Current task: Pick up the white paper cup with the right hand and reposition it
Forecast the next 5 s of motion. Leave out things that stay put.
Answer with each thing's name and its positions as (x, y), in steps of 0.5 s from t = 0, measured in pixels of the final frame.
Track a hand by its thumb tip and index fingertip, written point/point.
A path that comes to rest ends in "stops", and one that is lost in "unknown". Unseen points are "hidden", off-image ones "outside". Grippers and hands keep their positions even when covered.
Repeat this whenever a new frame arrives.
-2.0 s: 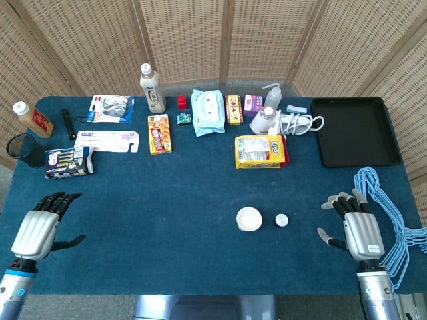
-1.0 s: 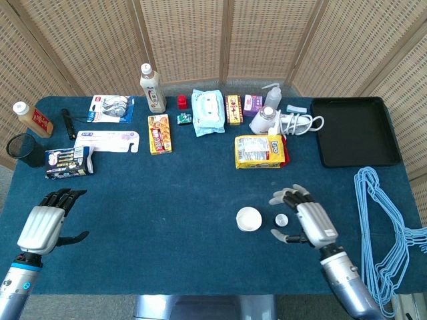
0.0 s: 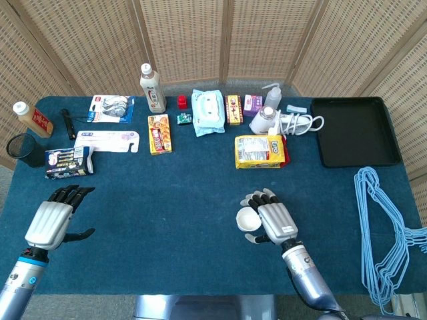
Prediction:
left robot hand: (95, 229)/(95, 188) (94, 230)/(93, 189) (93, 230)/(93, 189) (93, 230)/(93, 189) (91, 230)/(91, 189) (89, 229)/(88, 188) (87, 228)/(86, 187) (84, 229)/(84, 187) (84, 229)/(83, 188) stops
right robot hand: (246, 235)/(241, 203) (244, 236)/(240, 205) (244, 235)/(240, 209) (244, 233)/(243, 213) (242, 231)/(244, 213) (238, 228)/(240, 210) (240, 226)/(241, 205) (243, 226)/(243, 199) (242, 224)/(238, 197) (242, 225)/(237, 200) (242, 224)/(237, 202)

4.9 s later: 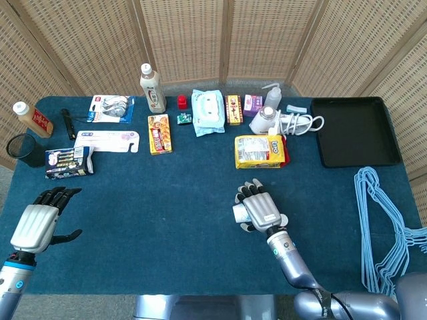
white paper cup: (249, 211) (250, 212) (249, 209) (250, 208) (257, 209) (269, 211) (278, 213) (284, 216) (289, 220) stops
right robot hand: (242, 224)/(236, 202) (242, 223)/(238, 204) (240, 220)/(240, 201) (244, 219)/(244, 197) (253, 220)/(253, 197) (265, 222)/(266, 198) (273, 223)/(275, 200) (278, 224)/(282, 201) (287, 225)/(289, 197) (290, 220)/(292, 196) (301, 216)/(303, 196)

